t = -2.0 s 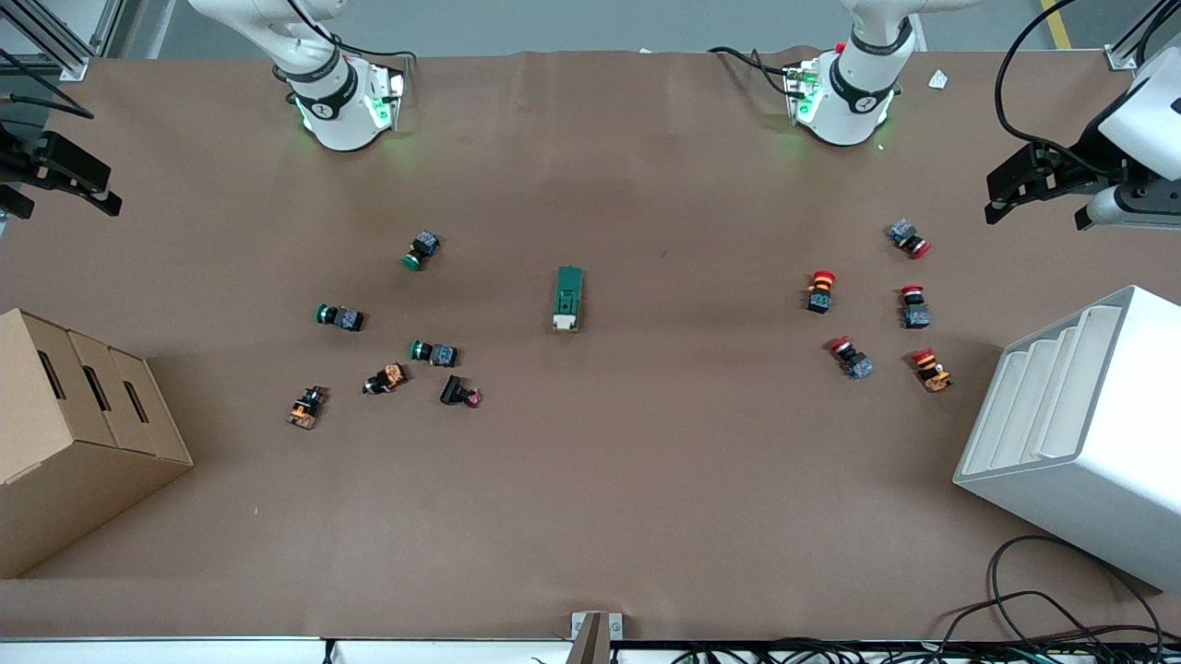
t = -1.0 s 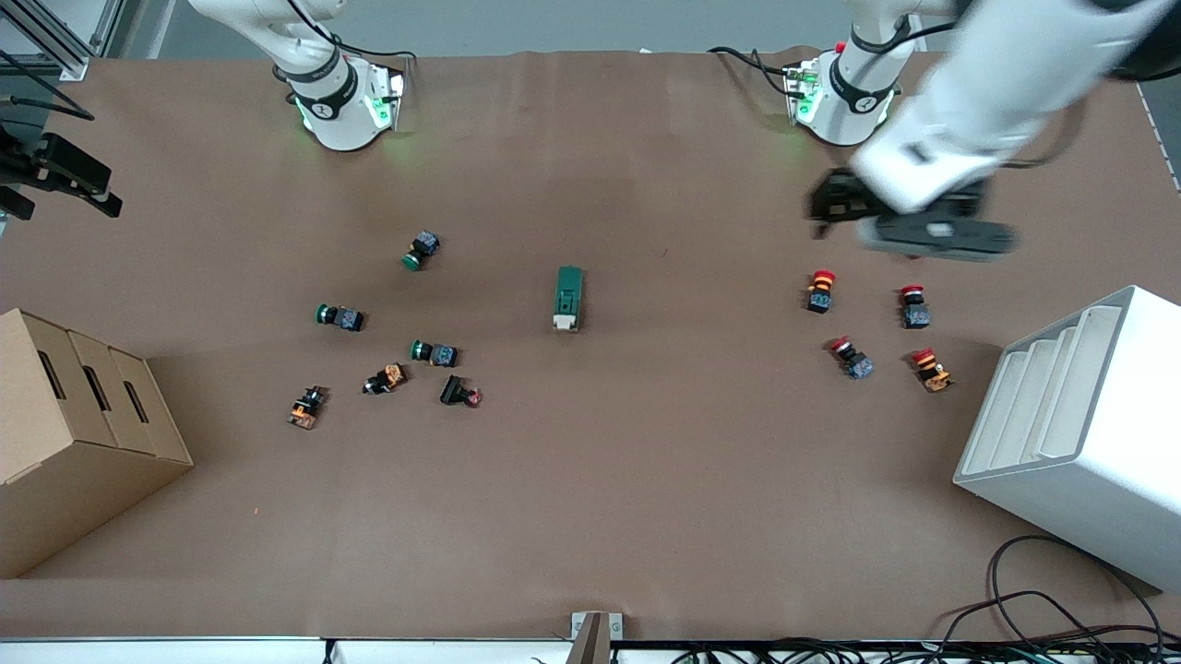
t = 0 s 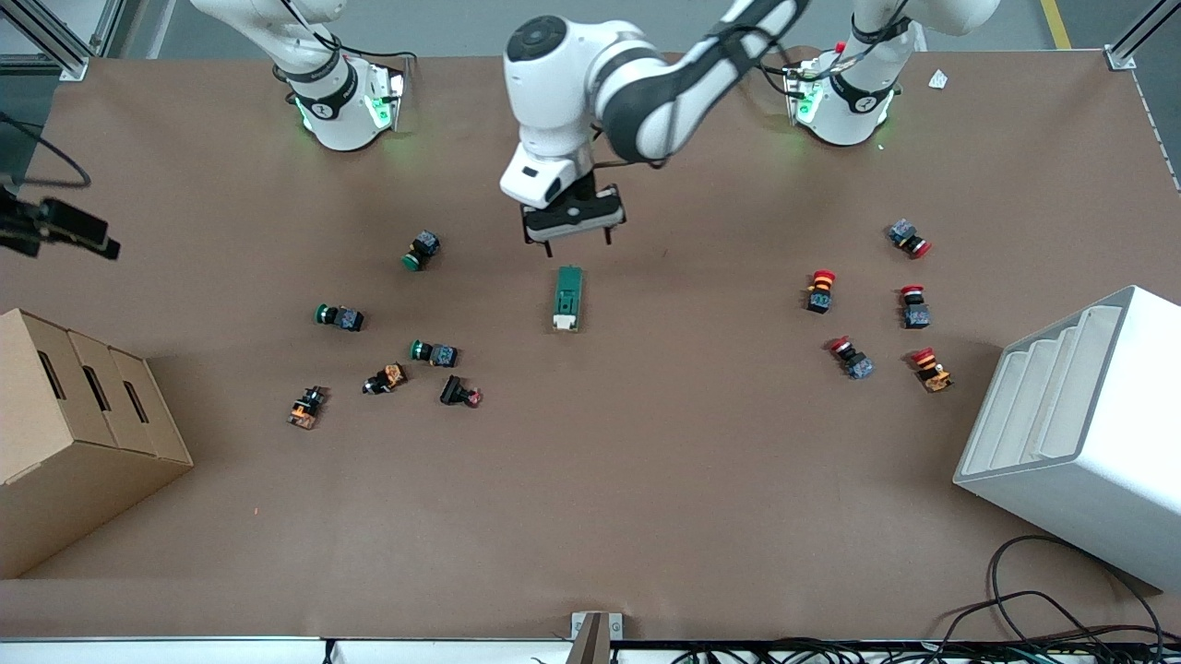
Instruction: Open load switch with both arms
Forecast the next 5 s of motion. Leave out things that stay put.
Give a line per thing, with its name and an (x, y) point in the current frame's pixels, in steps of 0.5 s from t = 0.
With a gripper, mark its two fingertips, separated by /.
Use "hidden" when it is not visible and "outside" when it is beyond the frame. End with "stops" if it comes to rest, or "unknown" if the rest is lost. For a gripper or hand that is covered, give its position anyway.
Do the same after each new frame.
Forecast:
robot's left gripper: (552, 253)/(606, 242) (534, 256)/(581, 241) (541, 256)/(585, 247) (550, 259)/(594, 255) (546, 269)/(589, 269) (547, 278)/(590, 279) stops
robot's right gripper: (40, 250)/(115, 252) (86, 283)/(153, 292) (215, 311)/(272, 337) (311, 314)/(351, 358) (380, 318)/(406, 369) (459, 308)/(473, 360) (525, 291)/(535, 340) (545, 283)/(555, 330) (548, 282)/(556, 328) (554, 277)/(561, 323) (562, 257)/(570, 305)

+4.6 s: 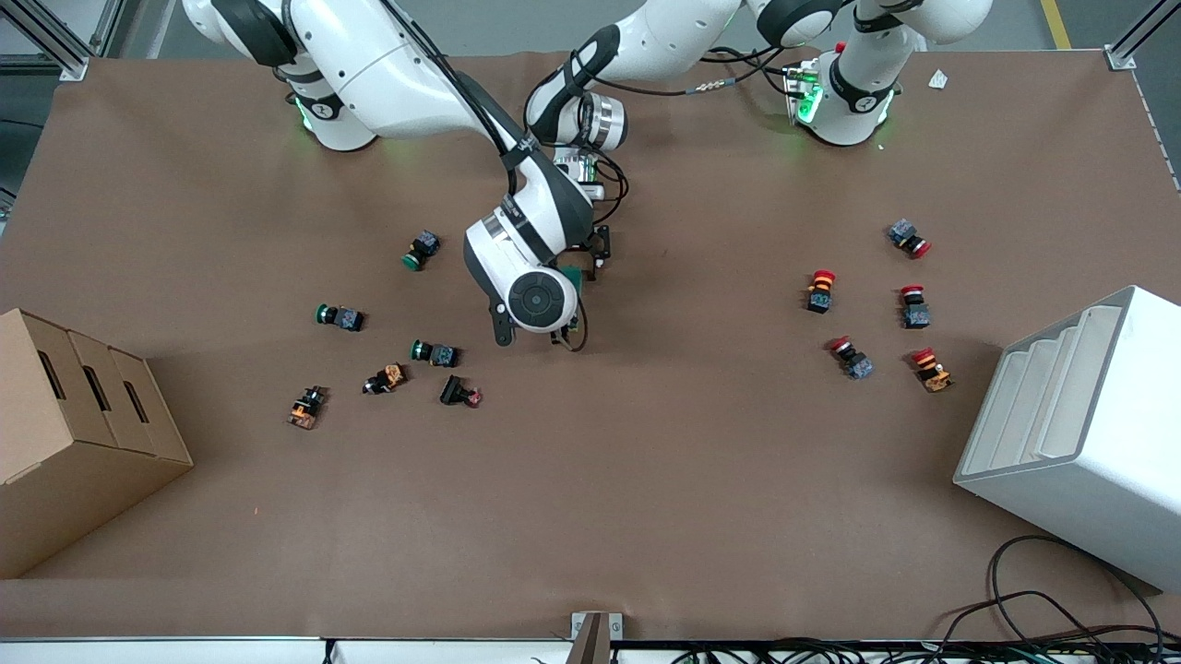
robot's right gripper: (554, 275)/(562, 321) (564, 254)/(571, 302) (558, 244)/(566, 291) (558, 226)/(568, 273) (560, 214)/(569, 259) (559, 218)/(567, 262) (555, 210)/(565, 257) (556, 229)/(565, 275) (556, 237)/(564, 282) (546, 241)/(557, 286) (457, 280)/(484, 324)

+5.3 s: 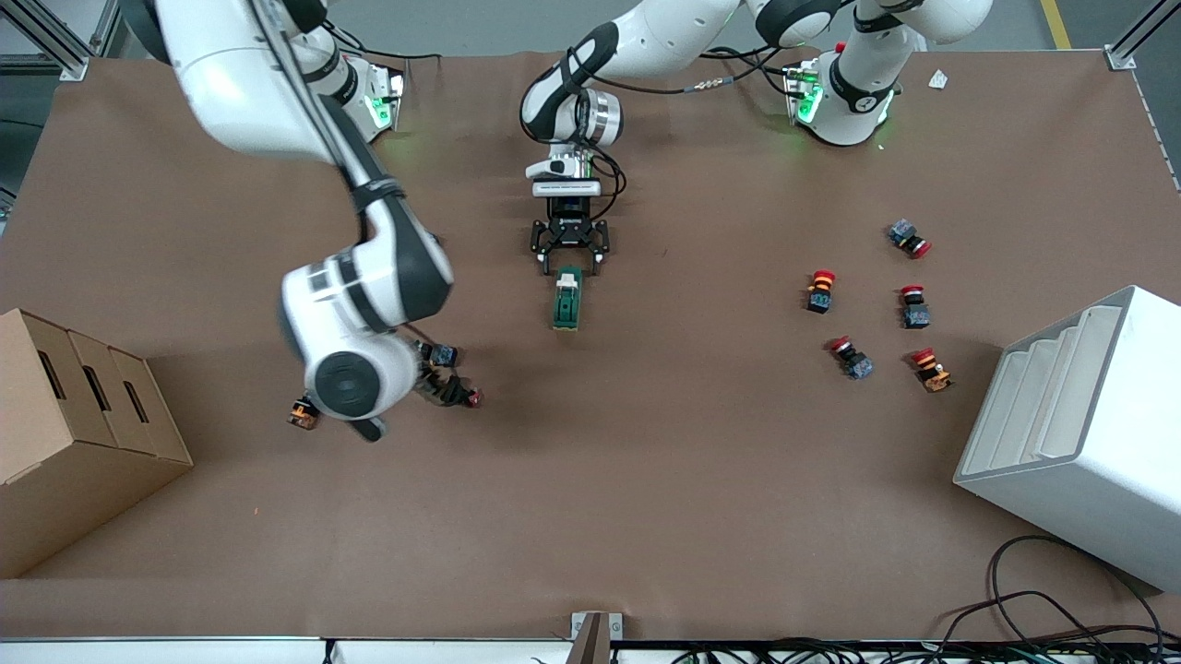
robot's left gripper: (548, 276)/(592, 276) (539, 266)/(584, 263) (555, 316)/(602, 310) (599, 365)/(646, 349) (615, 387)/(669, 370) (650, 386)/(710, 370) (758, 369)/(830, 358) (894, 329)/(973, 329) (974, 267)/(1057, 272) (979, 220)/(1057, 232) (984, 188)/(1061, 195)
robot's right gripper: (391, 334)/(432, 371) (270, 366)/(326, 389) (170, 374)/(236, 375) (124, 334)/(196, 335) (90, 304)/(163, 308) (66, 292)/(140, 296) (62, 284)/(138, 288) (47, 265)/(125, 269) (42, 258)/(120, 261) (58, 251)/(134, 252) (58, 226)/(135, 227)

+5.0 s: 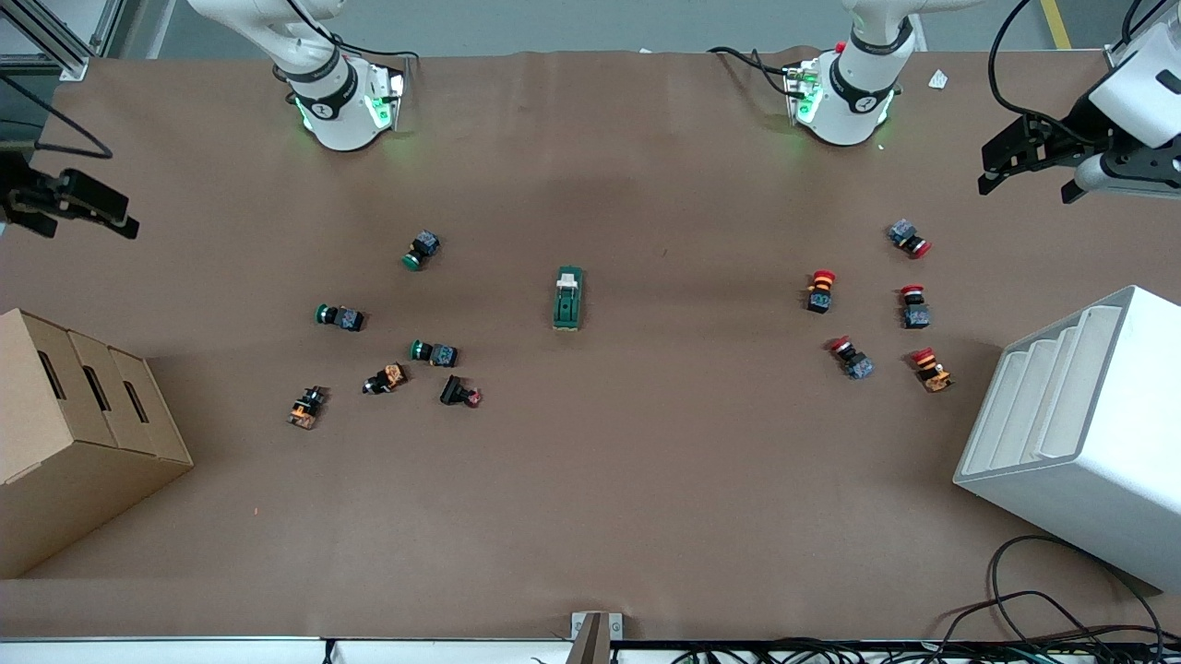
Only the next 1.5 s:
robot's right gripper: (58, 230)/(135, 230) (51, 208)/(128, 209) stops

